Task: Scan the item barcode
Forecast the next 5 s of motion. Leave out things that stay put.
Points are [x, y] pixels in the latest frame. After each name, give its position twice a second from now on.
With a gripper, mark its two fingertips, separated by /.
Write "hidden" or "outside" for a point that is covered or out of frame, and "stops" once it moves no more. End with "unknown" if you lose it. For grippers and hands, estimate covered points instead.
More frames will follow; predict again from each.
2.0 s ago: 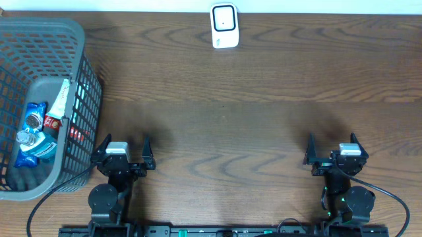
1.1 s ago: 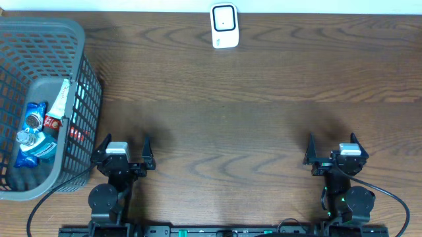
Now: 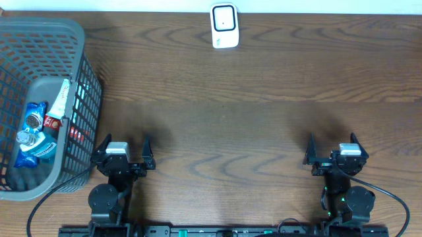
robot's left gripper: [111, 135]/[146, 135] [111, 135]/[146, 135] [112, 135]/[147, 135] [102, 120]/[140, 119] [102, 94]/[141, 98] [47, 75]/[84, 46] [15, 83]/[44, 43] [12, 138]/outside [34, 160]/[23, 128] [39, 164]/[28, 134] [36, 159]/[23, 129]

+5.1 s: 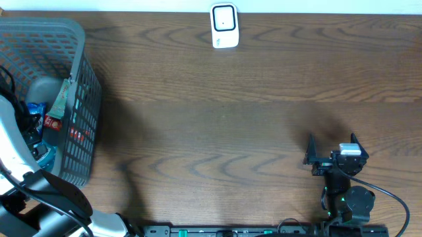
teal mouthwash bottle: [39, 149] [39, 151] [39, 153] [39, 154] [38, 154] [33, 122] [20, 66] [88, 74] [168, 93] [243, 110] [241, 116]
robot's left gripper: [35, 159]/[21, 129] [43, 173]/[27, 146] [35, 170]/[27, 159] [38, 174]/[28, 157] [36, 169]/[31, 159] [15, 135]/[9, 123] outside [114, 50]/[118, 35] [198, 73]/[209, 67] [238, 97]/[248, 95] [235, 100]/[250, 99]

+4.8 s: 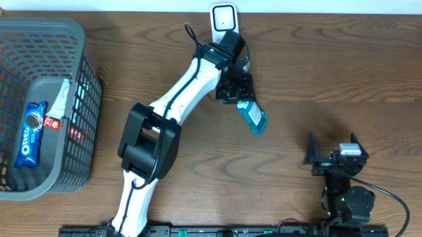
teal mouthwash bottle: [249, 113] [231, 119] [231, 125] stops
robot's left gripper: [243, 100]/[255, 98] [220, 98]/[238, 97] [201, 92]/[230, 94] [57, 38]/[102, 16] outside/[13, 90] [40, 130]/[54, 101] [48, 130]/[62, 104] [51, 121]/[65, 98] [44, 125]/[58, 99] [41, 119]/[56, 94] [61, 106]/[78, 87]

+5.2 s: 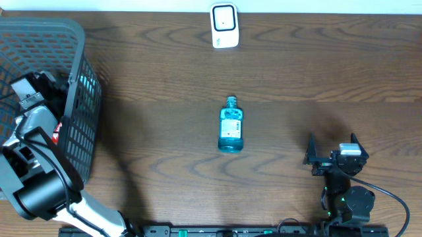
teal mouthwash bottle: [231, 125] [231, 125] [231, 125] [231, 125] [231, 125] [227, 125] [218, 124] stops
pale green wipes packet: [71, 92] [67, 91] [24, 79] [138, 67] [267, 110] [270, 135] stops
robot's left gripper: [73, 100]/[81, 92] [72, 97]/[74, 96] [12, 83]/[13, 81] [142, 67]/[144, 67] [264, 105]/[265, 106] [259, 124]/[280, 129] [198, 76]/[232, 76] [15, 125]/[47, 94] [10, 143]/[43, 124] [19, 139]/[53, 128] [26, 136]/[31, 134]

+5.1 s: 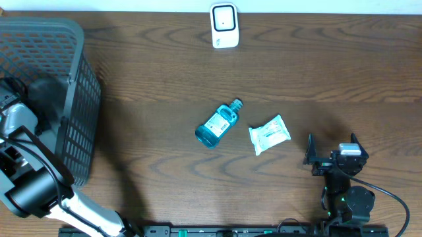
blue Oreo pack: hidden hidden hidden [63, 77] [160, 85] [189, 105] [187, 115] stops
red coffee stick sachet: hidden [36, 134] [36, 134] [36, 134] [36, 134] [36, 134] [36, 134] [36, 134] [36, 134] [36, 134] [27, 129]
robot's left gripper: [28, 135]/[29, 135] [23, 142]/[24, 141] outside [46, 61]/[48, 61] [181, 74]/[182, 74] [177, 108]/[186, 106] [130, 64]/[166, 53] [9, 123]/[37, 92] [18, 161]/[41, 133] [24, 152]/[50, 130] [39, 142]/[40, 141]

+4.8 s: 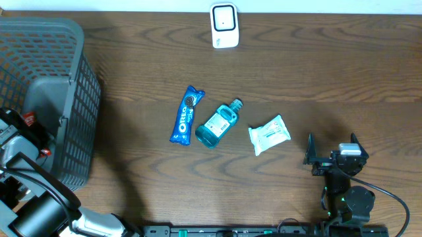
red coffee stick sachet: [37, 134] [13, 122] hidden [191, 77] [239, 107] [241, 120] [243, 125] stops
robot's left gripper: [35, 142]/[40, 137] [11, 128]/[12, 127] [20, 52]/[22, 52] [213, 82]/[214, 82] [238, 114]/[239, 114] [240, 120]/[256, 123] [193, 13]/[233, 22] outside outside/[61, 38] outside/[52, 83] outside/[47, 111]
robot's right gripper: [311, 134]/[349, 133] [311, 134]/[349, 133] [311, 134]/[349, 133] [311, 134]/[349, 133] [311, 134]/[349, 133] [311, 134]/[349, 133] [311, 134]/[349, 133] [312, 134]/[349, 133] [305, 125]/[342, 121] [259, 99]/[286, 95] [231, 95]/[258, 109]

